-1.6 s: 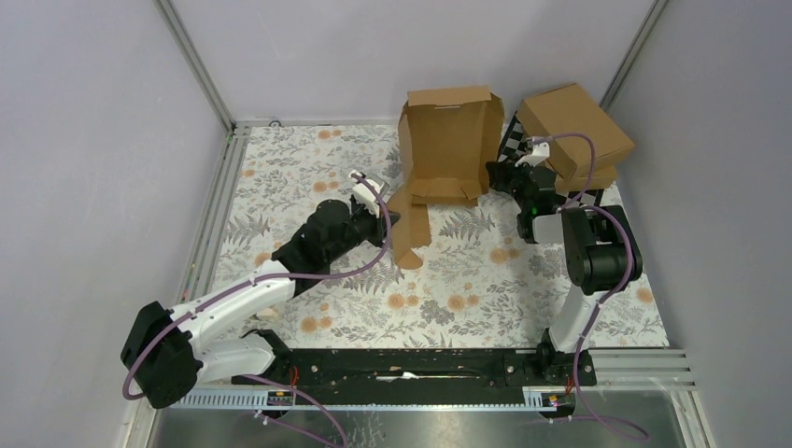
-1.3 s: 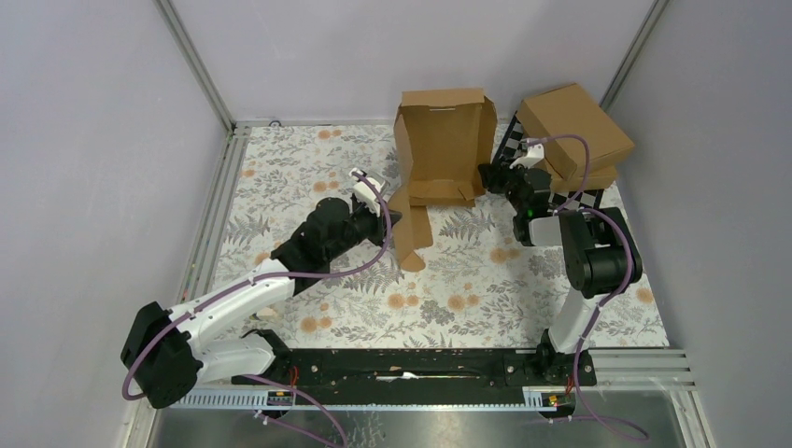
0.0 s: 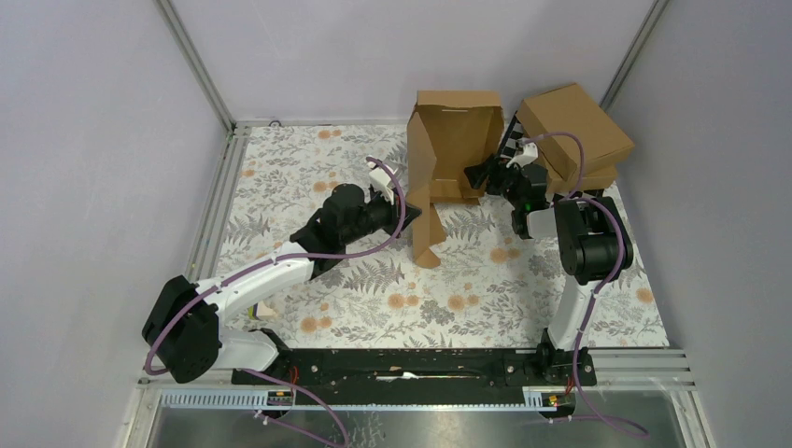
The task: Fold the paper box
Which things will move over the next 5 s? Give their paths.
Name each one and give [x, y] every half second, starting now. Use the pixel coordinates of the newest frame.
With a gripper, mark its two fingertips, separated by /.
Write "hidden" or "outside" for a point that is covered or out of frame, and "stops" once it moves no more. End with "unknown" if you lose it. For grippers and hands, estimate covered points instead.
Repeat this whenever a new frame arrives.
brown cardboard box with flaps: [448, 163] [445, 163] [442, 163] [437, 164] [432, 166] [429, 182] [429, 199] [431, 175] [446, 164] [450, 162] [448, 171]
robot's left gripper: [421, 210]/[421, 210] [417, 212]/[417, 212] [411, 209]/[411, 209] [409, 203]/[409, 203] [407, 200]/[407, 200] [391, 220]/[391, 220] [365, 232]/[366, 233] [346, 237]/[357, 239] [339, 231]/[356, 233] [340, 199]/[372, 197] [349, 184]/[377, 180]
robot's right gripper: [465, 169]/[485, 171] [459, 186]/[482, 183] [455, 190]/[476, 185] [460, 180]/[479, 178] [468, 178]/[468, 178] [472, 213]/[472, 213] [482, 232]/[482, 232] [482, 244]/[482, 244] [482, 243]/[482, 243] [482, 242]/[482, 242] [473, 246]/[473, 246]

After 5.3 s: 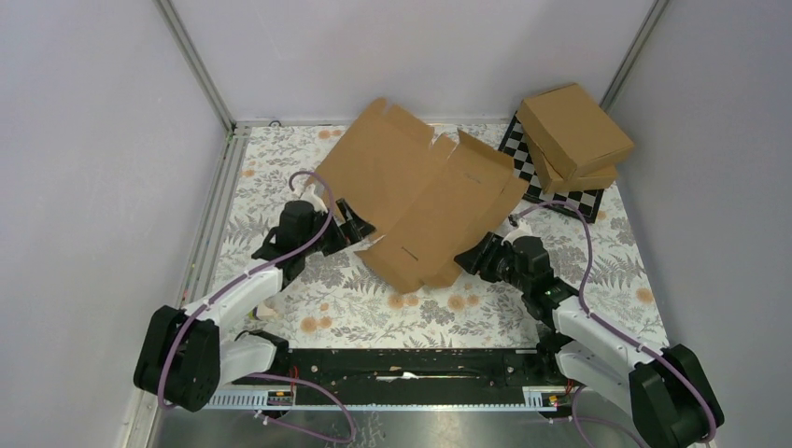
brown cardboard box with flaps: [421, 198] [397, 218] [397, 218] [398, 215] [399, 213] [399, 211] [401, 212] [406, 214] [412, 216] stops
robot's left gripper: [350, 238]/[373, 227] [336, 257]/[361, 241] [326, 258]/[338, 237] [334, 227]/[335, 224] [343, 207]/[343, 207] [343, 217]/[343, 217] [347, 224]/[347, 224] [363, 233]/[363, 233] stops
robot's right gripper: [455, 257]/[467, 261] [460, 253]/[485, 268] [456, 250]/[472, 261] [457, 252]/[468, 260] [447, 245]/[469, 261] [461, 259]/[487, 274] [450, 257]/[467, 270] [439, 258]/[460, 269] [432, 280]/[455, 280] [418, 305]/[438, 294] [406, 320]/[425, 298]

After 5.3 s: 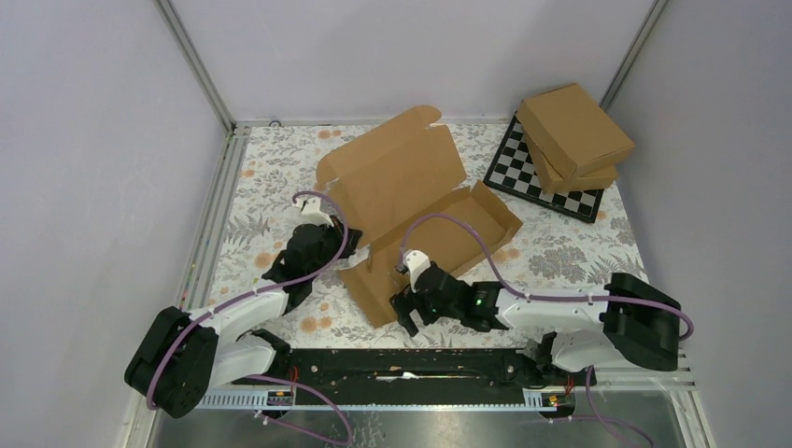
robot's right gripper: [399, 319]/[423, 295] [384, 321]/[410, 295] [374, 329]/[396, 299] [380, 311]/[381, 310] [395, 282]/[396, 282] [403, 266]/[404, 266] [398, 271]/[408, 273] [397, 277]/[416, 276] [397, 279]/[403, 278] [404, 275]/[404, 275] [417, 251]/[417, 251]

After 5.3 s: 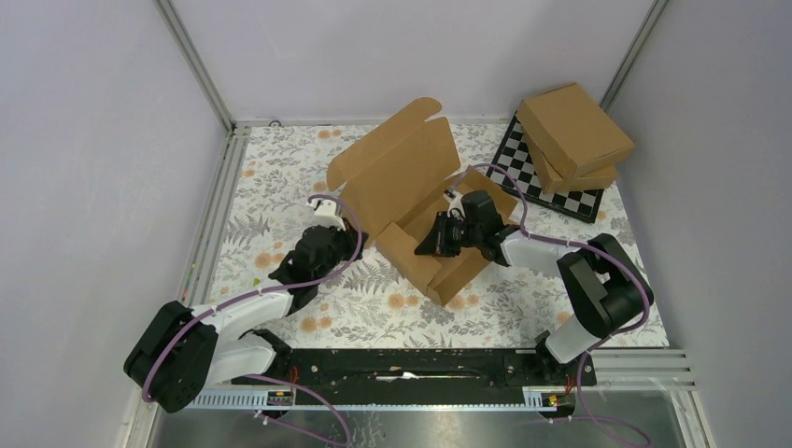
robot's left gripper: [367, 234]/[367, 234] [357, 240]/[375, 240] [362, 247]/[385, 239] [369, 238]/[388, 228] [368, 229]/[385, 219] [377, 223]/[388, 217] [382, 225]/[388, 223] stops
robot's right gripper: [417, 250]/[418, 251] [417, 248]/[417, 248] [419, 246]/[419, 246] [420, 245]/[420, 245] [419, 245]/[419, 245] [417, 245]/[418, 245] [417, 246]/[418, 246] [418, 251]/[428, 253] [433, 242]/[461, 245] [470, 262]/[500, 274] [459, 253]/[483, 268]

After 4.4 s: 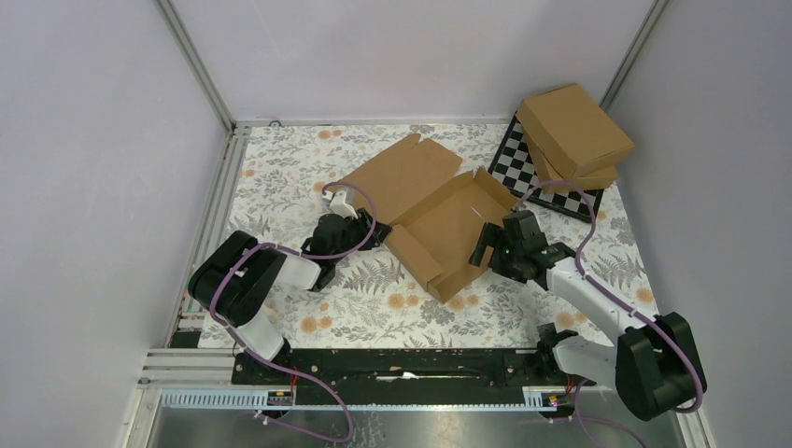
robot's right gripper: [470, 260]/[501, 271] [459, 254]/[484, 268] [456, 249]/[479, 264] [455, 249]/[478, 264] [454, 245]/[476, 260] [446, 246]/[468, 259] [434, 274]/[454, 274] [435, 273]/[453, 267] [433, 272]/[449, 266] [432, 281]/[446, 272] [436, 278]/[449, 276]

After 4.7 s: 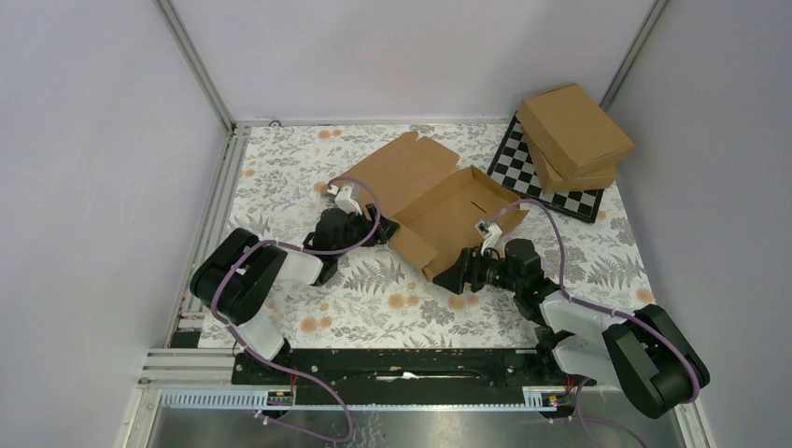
robot's right gripper: [433, 278]/[448, 272] [439, 279]/[451, 279] [440, 279]/[456, 281] [444, 273]/[455, 276] [443, 271]/[454, 274] [438, 265]/[454, 270] [436, 259]/[453, 265] [431, 255]/[447, 260] [425, 261]/[443, 265] [425, 262]/[449, 266] [420, 256]/[446, 248]

